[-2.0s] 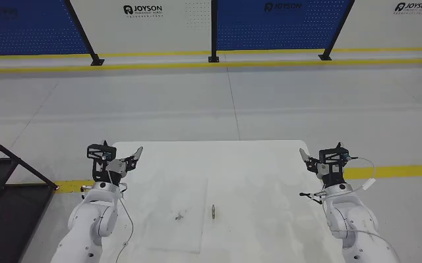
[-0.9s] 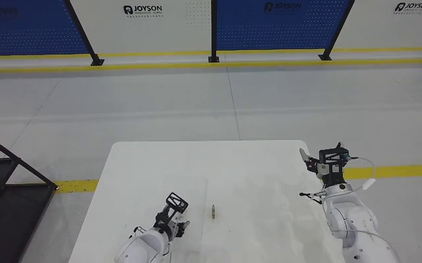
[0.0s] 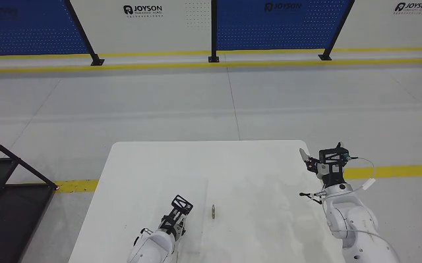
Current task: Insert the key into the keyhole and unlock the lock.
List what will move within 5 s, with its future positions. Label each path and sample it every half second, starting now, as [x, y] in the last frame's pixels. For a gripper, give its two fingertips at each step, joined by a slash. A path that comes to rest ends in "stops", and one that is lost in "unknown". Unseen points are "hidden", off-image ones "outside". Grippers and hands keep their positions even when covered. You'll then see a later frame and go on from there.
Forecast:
robot's left gripper: [174, 212]/[185, 221] [176, 213]/[181, 217] [175, 212]/[182, 217] [177, 211]/[184, 216] [179, 210]/[185, 214] [181, 211]/[181, 212] [180, 208]/[181, 208] [187, 194]/[188, 194] [179, 189]/[179, 189] [166, 182]/[166, 182] [165, 182]/[165, 182]
robot's right gripper: [296, 151]/[338, 145] [296, 151]/[338, 145] [296, 151]/[338, 145] [296, 151]/[338, 145] [296, 151]/[338, 145] [296, 151]/[338, 145] [296, 151]/[338, 145] [296, 151]/[338, 145] [279, 166]/[319, 155] [227, 225]/[256, 200] [204, 233]/[232, 208]

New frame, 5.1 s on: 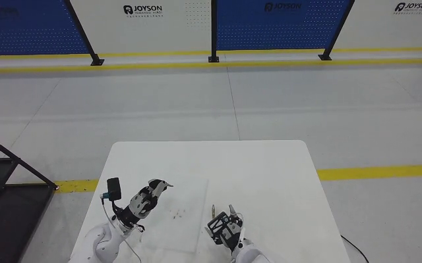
small silver key: [167, 185] [167, 185] [167, 185] [169, 181] [178, 177] [188, 178] [193, 178] [206, 181] [210, 182] [213, 182] [216, 183]
brass padlock: [213, 212] [213, 212] hidden hidden [233, 184] [235, 182] [233, 180] [233, 182] [232, 183] stops
robot's left gripper: [165, 182]/[165, 182] [165, 182]/[165, 182] [165, 182]/[165, 182] [165, 178]/[166, 178] [174, 173]/[174, 174] [181, 176]/[181, 176] [187, 174]/[187, 174] [200, 178]/[200, 178] [207, 180]/[207, 180] [209, 179]/[209, 179] [211, 180]/[211, 180]
robot's right gripper: [202, 231]/[231, 207] [203, 218]/[222, 205] [207, 211]/[213, 208] [214, 193]/[215, 193] [229, 179]/[229, 179] [231, 178]/[231, 178] [230, 176]/[229, 175] [230, 177]/[230, 177] [230, 178]/[229, 178] [228, 179]/[228, 179] [225, 180]/[225, 179]

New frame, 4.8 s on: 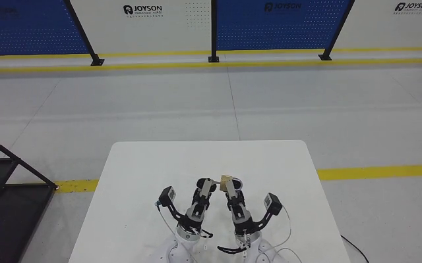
small silver key: [215, 183] [218, 184] [219, 182] [220, 186] [216, 189] [216, 191] stops
brass padlock: [230, 183] [228, 184] [231, 183] [231, 185] [226, 188] stops
robot's left gripper: [209, 179]/[209, 179] [212, 179]/[212, 181] [209, 176]/[209, 190] [209, 182]/[209, 192] [211, 185]/[211, 191] [212, 189]/[212, 189] [213, 190]/[213, 190] [214, 192]/[215, 192] stops
robot's right gripper: [226, 179]/[226, 179] [225, 180]/[225, 179] [227, 179]/[227, 178] [226, 182]/[226, 181] [222, 185]/[222, 184] stops

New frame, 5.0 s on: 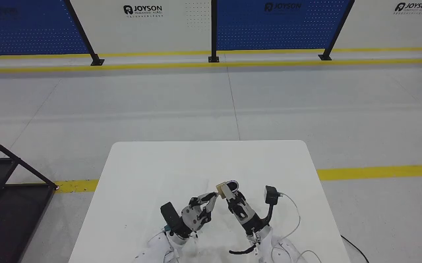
robot's left gripper: [216, 195]/[216, 195] [202, 185]/[214, 209] [197, 184]/[194, 203] [207, 193]/[205, 211] [211, 198]/[210, 203] [213, 200]/[213, 201] [213, 198]/[213, 198] stops
robot's right gripper: [221, 185]/[221, 184] [222, 185]/[222, 185] [221, 187]/[221, 187] [220, 187]/[220, 187] [218, 189]/[219, 189] [217, 191]/[217, 191] [216, 192]/[216, 192] [217, 192]/[217, 192] stops

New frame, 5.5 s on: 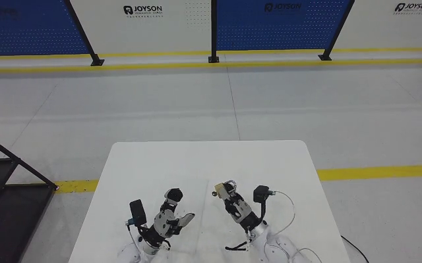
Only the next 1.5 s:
small silver key: [216, 193] [203, 202] [190, 210] [179, 216]
brass padlock: [225, 189] [211, 196] [197, 203] [185, 208]
robot's left gripper: [177, 189]/[193, 218] [149, 194]/[167, 223] stops
robot's right gripper: [218, 187]/[218, 187] [187, 217]/[187, 217] [175, 223]/[199, 206] [198, 211]/[231, 188]

